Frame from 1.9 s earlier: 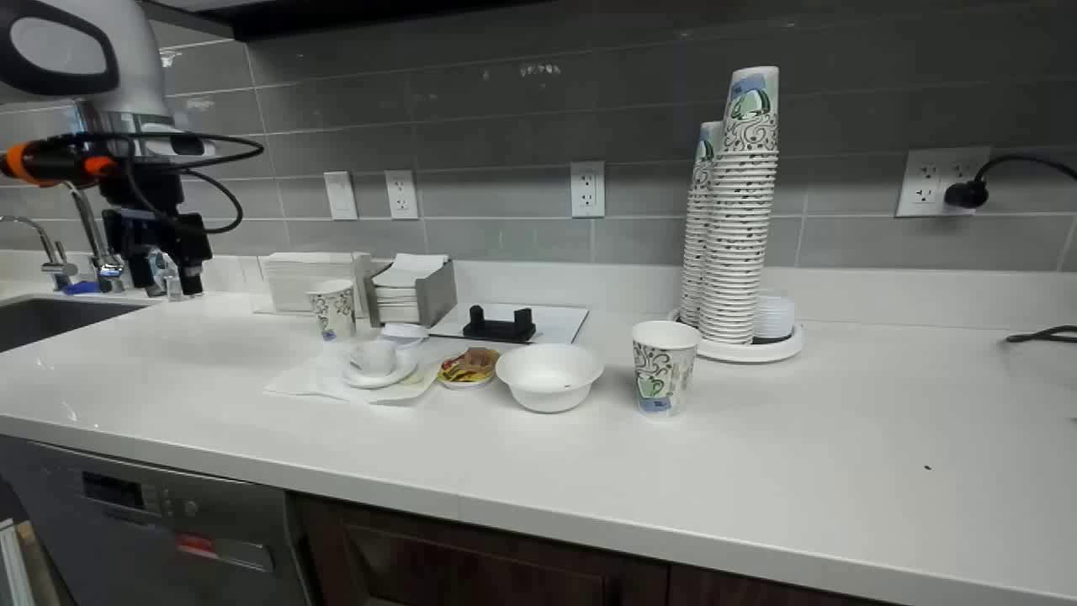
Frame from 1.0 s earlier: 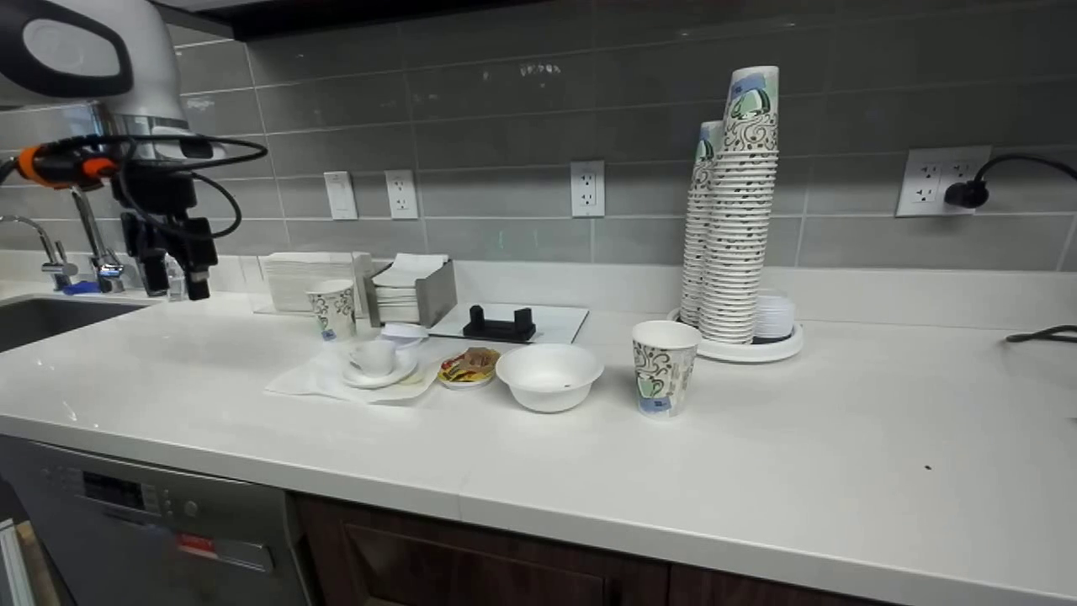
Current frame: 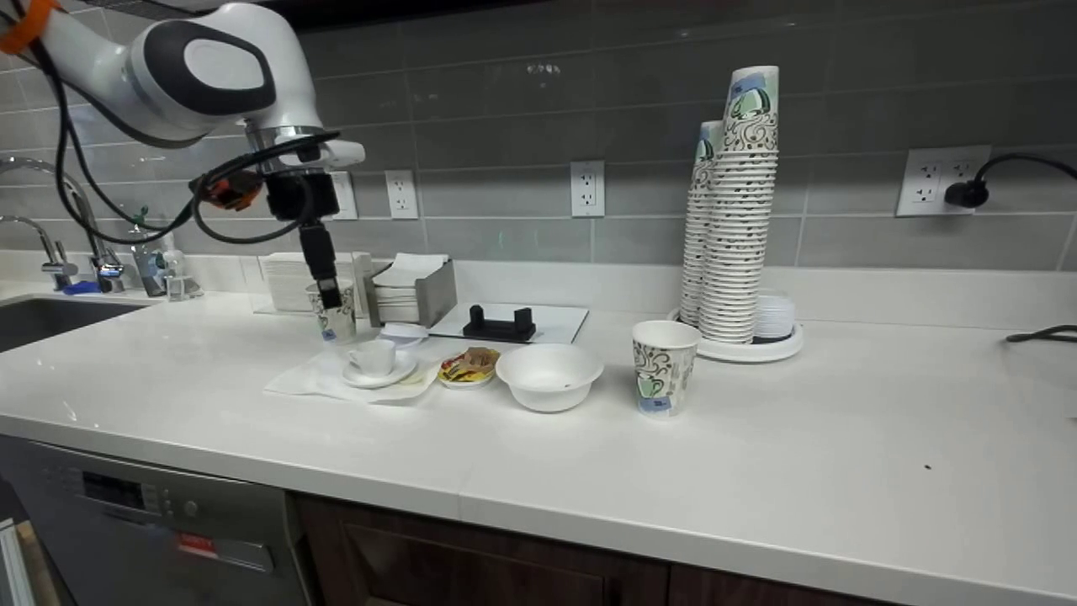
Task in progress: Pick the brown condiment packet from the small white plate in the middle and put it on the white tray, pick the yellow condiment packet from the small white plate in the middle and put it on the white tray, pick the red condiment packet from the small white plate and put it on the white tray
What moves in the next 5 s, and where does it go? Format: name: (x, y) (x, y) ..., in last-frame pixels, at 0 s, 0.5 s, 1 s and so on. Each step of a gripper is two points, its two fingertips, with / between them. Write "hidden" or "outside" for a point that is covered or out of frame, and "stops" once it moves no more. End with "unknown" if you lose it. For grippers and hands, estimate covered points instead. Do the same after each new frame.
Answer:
gripper: (335, 307)/(335, 298) (389, 307)/(389, 298) (424, 317)/(426, 306) (426, 319)/(429, 309) (434, 321)/(437, 311) (450, 334)/(451, 321) (462, 348)/(462, 334) (470, 355)/(471, 344) stops

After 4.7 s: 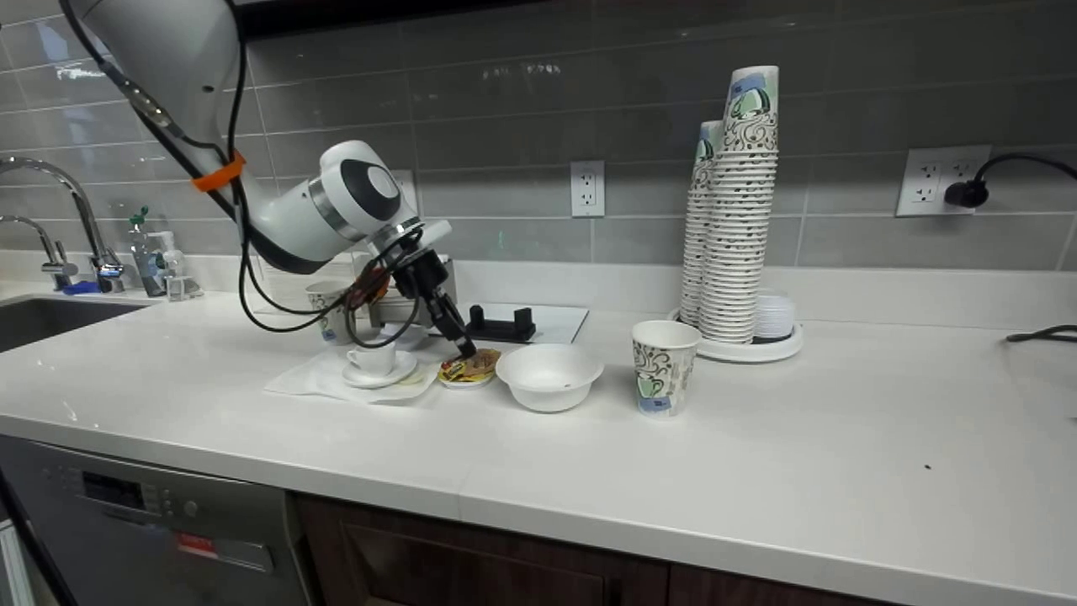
brown condiment packet: (483, 359) (487, 346) (491, 331) (493, 305) (499, 291) (501, 297) (507, 284) (512, 320) stops
gripper: (471, 355)/(471, 354) (476, 347)/(476, 346) (479, 323)/(479, 323) (480, 298)/(480, 297) (489, 284)/(489, 283) (486, 295)/(486, 294) (496, 282)/(496, 282) (515, 290)/(509, 280) (502, 295)/(494, 274) (478, 290)/(478, 277) (462, 321)/(464, 309)

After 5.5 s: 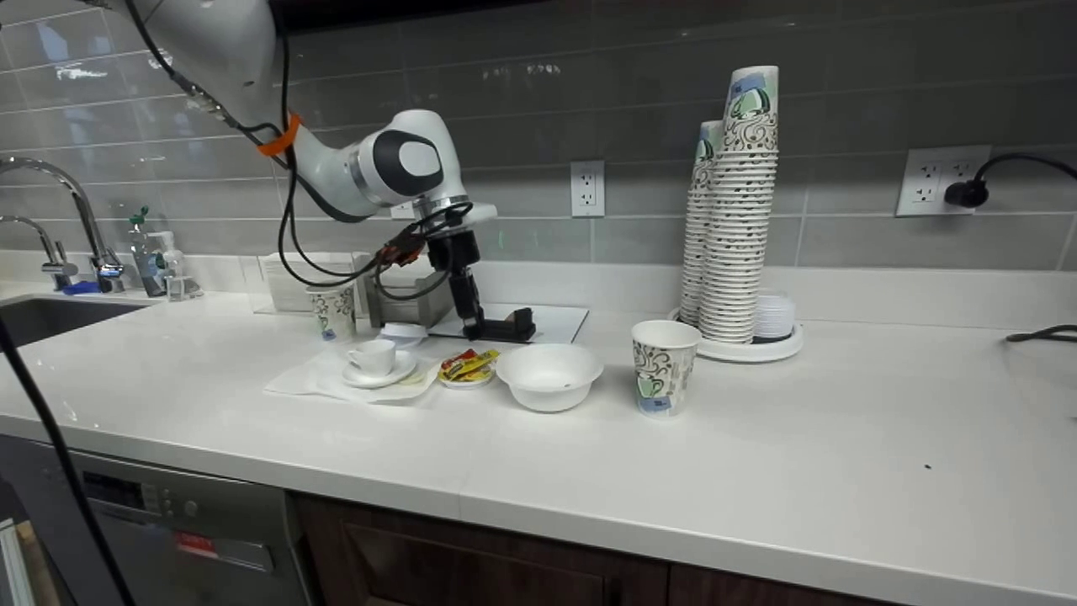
gripper: (477, 339)/(480, 328) (484, 358)/(487, 349) (499, 354)/(500, 341) (500, 357)/(500, 345) (498, 356)/(498, 348) (498, 356)/(497, 353) (497, 355)/(497, 355) (497, 343)/(497, 342) (481, 337)/(484, 333) (473, 343)/(478, 340) (480, 360)/(484, 357)

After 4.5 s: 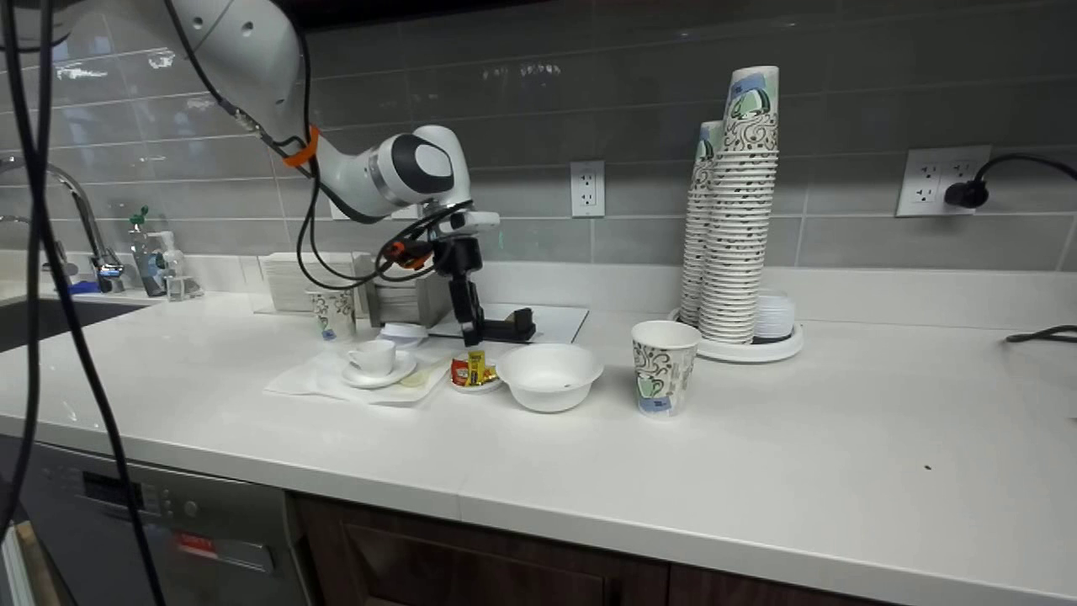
yellow condiment packet: (478, 367) (478, 367) (478, 367) (478, 365) (480, 353) (485, 332) (490, 313) (520, 282) (529, 268) (522, 275) (521, 302)
gripper: (474, 345)/(479, 342) (481, 360)/(484, 357) (484, 358)/(486, 357) (484, 355)/(484, 355) (485, 339)/(485, 339) (488, 307)/(488, 307) (492, 287)/(493, 287) (517, 257)/(517, 257) (520, 247)/(520, 247) (511, 253)/(511, 253) (518, 257)/(516, 251)

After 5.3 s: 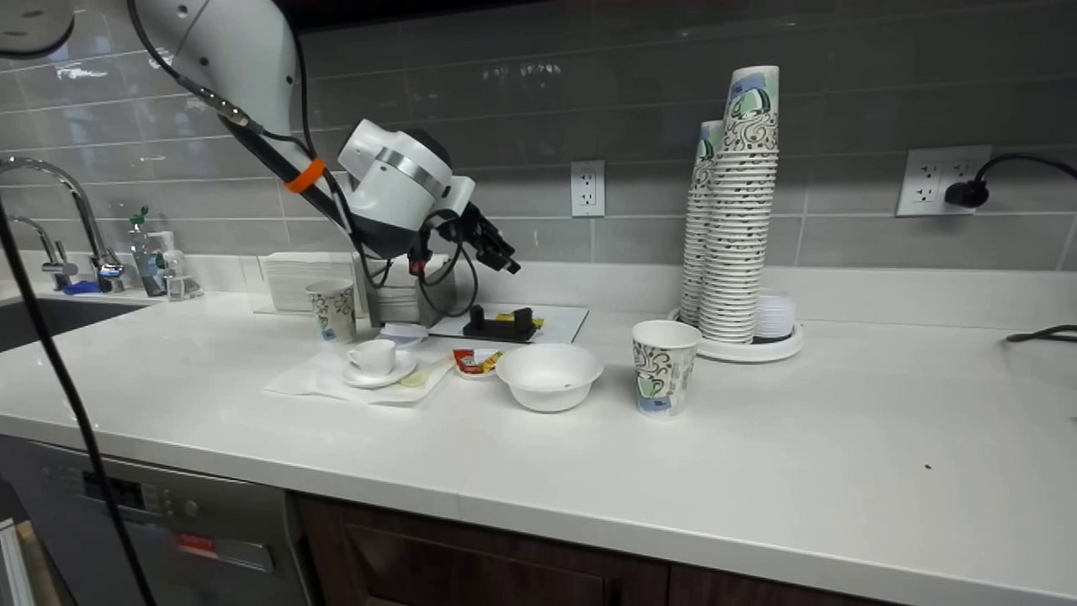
gripper: (516, 269)/(510, 254) (494, 310)/(490, 290) (484, 300)/(486, 287) (469, 306)/(472, 298) (461, 327)/(463, 316) (453, 352)/(454, 343) (454, 354)/(455, 347) (462, 353)/(461, 346) stops

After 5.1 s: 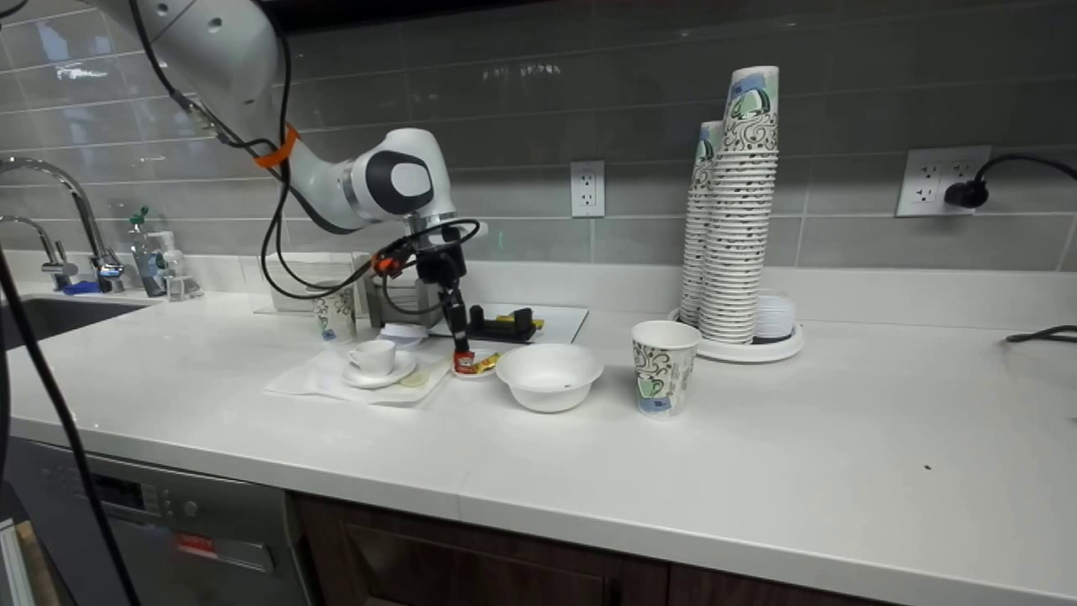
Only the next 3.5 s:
red condiment packet: (465, 360) (472, 341) (488, 306) (505, 287) (523, 268) (531, 282) (537, 300) (544, 316)
gripper: (464, 351)/(464, 351) (474, 324)/(474, 324) (486, 288)/(486, 288) (502, 257)/(502, 257) (517, 254)/(517, 253) (520, 256)/(519, 255) (510, 272)/(505, 256) (493, 264)/(488, 241)

